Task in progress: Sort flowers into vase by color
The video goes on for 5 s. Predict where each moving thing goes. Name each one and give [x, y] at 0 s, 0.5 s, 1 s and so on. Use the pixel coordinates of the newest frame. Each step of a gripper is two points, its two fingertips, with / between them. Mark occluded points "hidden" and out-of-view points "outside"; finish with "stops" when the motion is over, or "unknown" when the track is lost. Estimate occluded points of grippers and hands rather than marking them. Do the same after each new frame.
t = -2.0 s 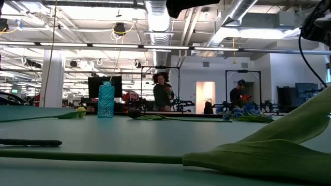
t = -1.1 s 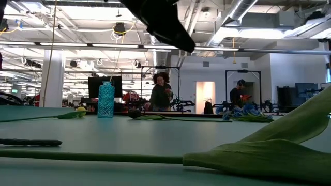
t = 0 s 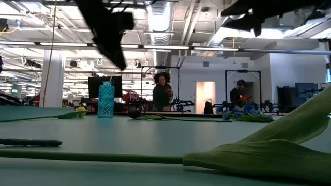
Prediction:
yellow tulip: [52, 116] [52, 116] [52, 116] [53, 113] [57, 107] [81, 75] [101, 39] hidden hidden hidden hidden
robot's left gripper: [119, 71]/[122, 69] [65, 101]/[77, 103] [56, 117]/[67, 118] [54, 120]/[58, 120] [64, 111]/[64, 111] [86, 73]/[86, 73] [121, 7]/[121, 7] outside outside outside outside
robot's right gripper: [218, 18]/[222, 29] [206, 35]/[210, 45] [206, 33]/[210, 44] [208, 38]/[211, 47] [210, 44]/[214, 53] [210, 44]/[214, 53] [209, 38]/[212, 48] [215, 12]/[214, 26] outside/[234, 16] outside/[248, 14] outside/[261, 19]

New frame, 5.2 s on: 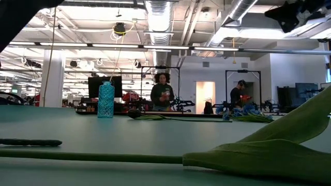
robot's left gripper: outside outside outside outside outside outside outside outside outside [244, 24]/[246, 20] [177, 54]/[174, 52]
robot's right gripper: outside/[265, 17] outside/[267, 17] outside/[267, 17] outside/[267, 17] outside/[267, 17] outside/[267, 17] outside/[267, 17] outside/[267, 17] outside/[267, 16] outside/[266, 13] [253, 18]/[253, 30]

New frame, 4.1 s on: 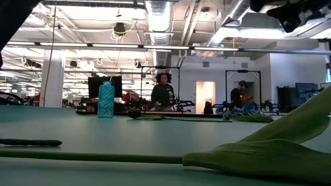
dark purple tulip: [173, 118] [173, 118] [173, 118] [173, 118] [173, 118] [173, 118] [173, 118] [173, 118] [173, 118] [175, 118] [175, 105]
dark tulip with broad green leaves: [217, 154] [217, 154] [217, 154] [217, 154] [217, 154] [217, 154] [217, 154] [217, 154] [217, 154] [209, 154] [204, 154]
robot's left gripper: outside [224, 34]/[223, 31] [168, 54]/[166, 52] [142, 42]/[141, 40] [126, 65]/[125, 64] [128, 63]/[126, 62] [123, 50]/[121, 48] [124, 48]/[122, 46] [121, 51]/[119, 50] [121, 54]/[119, 53] [121, 55]/[119, 53]
robot's right gripper: outside/[267, 16] outside/[264, 15] [248, 25]/[250, 36] [233, 54]/[239, 61] [217, 68]/[224, 73] [203, 81]/[210, 87] [196, 106]/[204, 109] [201, 117]/[207, 117] [206, 121]/[210, 120] [204, 133]/[205, 132] [207, 108]/[207, 108]

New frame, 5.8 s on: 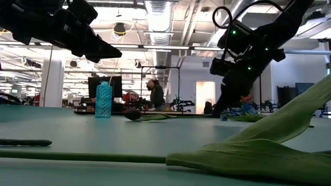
dark purple tulip: [178, 117] [182, 120] [182, 120] [182, 120] [189, 117] [184, 90] [177, 59] [176, 43] [175, 35] stops
robot's left gripper: [121, 55]/[119, 53] [121, 54]/[119, 53] [121, 54]/[119, 52] [121, 54]/[119, 52] [121, 53]/[120, 52] [134, 55]/[132, 53] [146, 61]/[146, 57] [170, 55]/[177, 42] [175, 46]/[181, 31] [173, 45]/[179, 31] [176, 39]/[178, 36]
robot's right gripper: [213, 114]/[213, 115] [213, 114]/[214, 113] [203, 125]/[204, 123] [212, 135]/[212, 134] [214, 124]/[214, 124] [203, 94]/[203, 94] [190, 65]/[190, 65] [188, 50]/[188, 50] [188, 46]/[188, 46] stops

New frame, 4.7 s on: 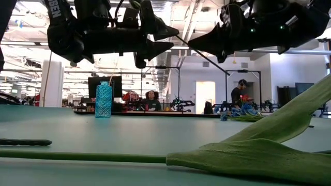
dark purple tulip: [175, 35] [176, 37] [158, 34] [139, 31] [122, 30] [110, 33] [101, 35] [103, 41] [104, 49] [107, 58] [111, 66]
robot's left gripper: [174, 44]/[178, 33] [178, 36]/[178, 36] [178, 35]/[178, 35] [160, 26]/[160, 26] [122, 34]/[122, 34] [102, 29]/[102, 29] [103, 37]/[103, 37] [105, 43]/[105, 43] [105, 52]/[105, 52] [108, 60]/[108, 60] [102, 64]/[105, 63]
robot's right gripper: [188, 46]/[188, 46] [188, 44]/[188, 46] [188, 40]/[188, 44] [188, 40]/[188, 50] [188, 41]/[188, 51] [188, 46]/[188, 54] [189, 48]/[189, 57] stops

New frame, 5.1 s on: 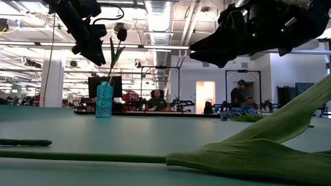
dark tulip with broad green leaves: [204, 154] [204, 154] [204, 154] [204, 154] [204, 154] [204, 154] [204, 154] [204, 154] [204, 154] [203, 146] [197, 105]
dark green flower stem: [25, 142] [25, 142] [25, 142] [25, 142] [25, 142] [25, 142] [25, 142] [25, 142] [25, 142] [27, 141] [39, 134]
robot's left gripper: [101, 65]/[104, 64] [91, 63]/[94, 61] [96, 61]/[96, 56] [107, 44]/[104, 33] [116, 20]/[104, 1] [121, 46]/[98, 23] [97, 92]/[66, 79] [82, 112]/[42, 109] [72, 162]/[15, 182] [62, 183]/outside [115, 107]/[115, 107]
robot's right gripper: [189, 49]/[189, 58] [189, 49]/[189, 58] [189, 47]/[189, 56] [189, 46]/[189, 55] [192, 46]/[190, 56] [195, 44]/[192, 54] [196, 43]/[192, 54] [199, 44]/[194, 55] [201, 50]/[196, 60] stops

